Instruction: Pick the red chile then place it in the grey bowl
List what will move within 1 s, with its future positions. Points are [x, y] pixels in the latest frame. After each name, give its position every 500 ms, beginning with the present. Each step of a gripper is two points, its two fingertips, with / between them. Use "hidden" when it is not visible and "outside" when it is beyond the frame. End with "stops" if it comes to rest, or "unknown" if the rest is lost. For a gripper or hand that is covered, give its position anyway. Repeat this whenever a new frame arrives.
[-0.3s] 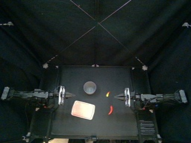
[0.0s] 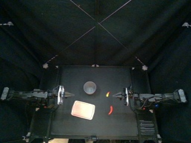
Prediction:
right gripper: [112, 96]/[112, 96] [112, 104]/[112, 105] [110, 107]/[113, 109]

